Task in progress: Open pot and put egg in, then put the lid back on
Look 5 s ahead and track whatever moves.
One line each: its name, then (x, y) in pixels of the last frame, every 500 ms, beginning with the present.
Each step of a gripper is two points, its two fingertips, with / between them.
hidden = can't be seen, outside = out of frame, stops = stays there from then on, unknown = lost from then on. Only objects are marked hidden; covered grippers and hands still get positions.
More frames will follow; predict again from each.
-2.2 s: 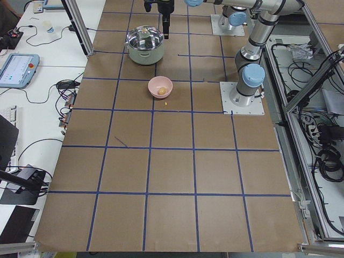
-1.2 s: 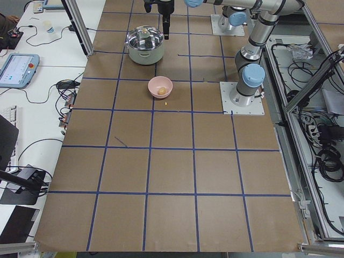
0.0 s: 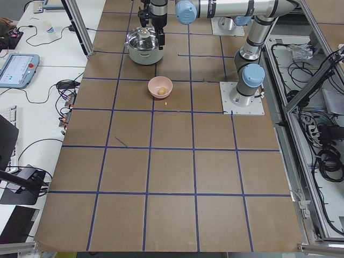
glass pot lid: (145, 37) (145, 37) (145, 37) (145, 37) (145, 37) (144, 37) (144, 38) (148, 24) (154, 4) (158, 2) (161, 1)
robot's left gripper: (161, 49)/(159, 38) (160, 57)/(155, 47) (163, 67)/(154, 58) (163, 75)/(153, 66) (165, 81)/(154, 73) (166, 83)/(155, 75) (165, 86)/(154, 79) (166, 89)/(155, 82) (167, 91)/(156, 85) stops
robot's right gripper: (147, 24)/(148, 17) (142, 29)/(144, 22) (138, 35)/(140, 28) (144, 37)/(145, 30) (144, 38)/(145, 31) (143, 38)/(144, 32) (144, 37)/(144, 33) (144, 27)/(144, 22) (152, 3)/outside outside outside

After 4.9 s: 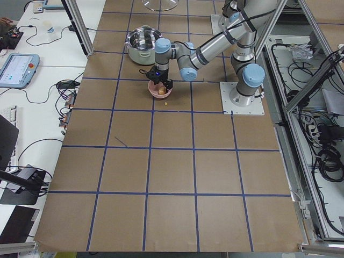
brown egg: (162, 91) (161, 91) (161, 91) (160, 91) (159, 91) (158, 89) (156, 87) (154, 79) (150, 63) (146, 49) (141, 45)
robot's left gripper: (167, 92)/(156, 85) (165, 93)/(155, 86) (165, 93)/(155, 86) (165, 93)/(156, 86) (163, 92)/(157, 88) (163, 92)/(158, 88) (162, 91)/(157, 87) (159, 83)/(154, 79) (153, 66)/(149, 62) (150, 51)/(147, 47) (146, 44)/(143, 39)

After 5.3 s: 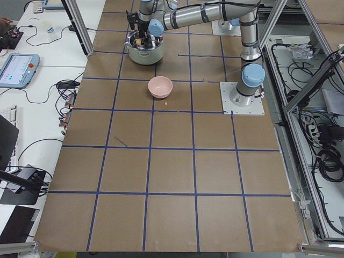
glass pot lid: (161, 2) (161, 1) (157, 2) (153, 5) (150, 10) (147, 15) (144, 21) (144, 27) (143, 33) (143, 37) (143, 37)
robot's left gripper: (142, 45)/(140, 40) (140, 45)/(138, 40) (139, 46)/(138, 40) (138, 47)/(137, 41) (137, 43)/(135, 32) (142, 44)/(140, 32) (159, 44)/(158, 33) (166, 44)/(167, 33) stops
robot's right gripper: outside outside (159, 0)/outside (153, 4)/outside (152, 5)/(152, 1) (147, 10)/(147, 7) (141, 26)/(141, 22) (141, 33)/(141, 28) (141, 36)/(141, 31) stops

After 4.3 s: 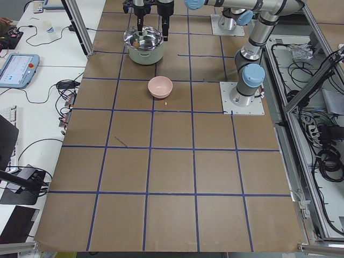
robot's right gripper: (141, 36)/(142, 32) (142, 37)/(142, 33) (142, 37)/(143, 33) (143, 37)/(144, 33) (144, 38)/(144, 33) (144, 38)/(144, 32) (146, 20)/(147, 12) outside stops

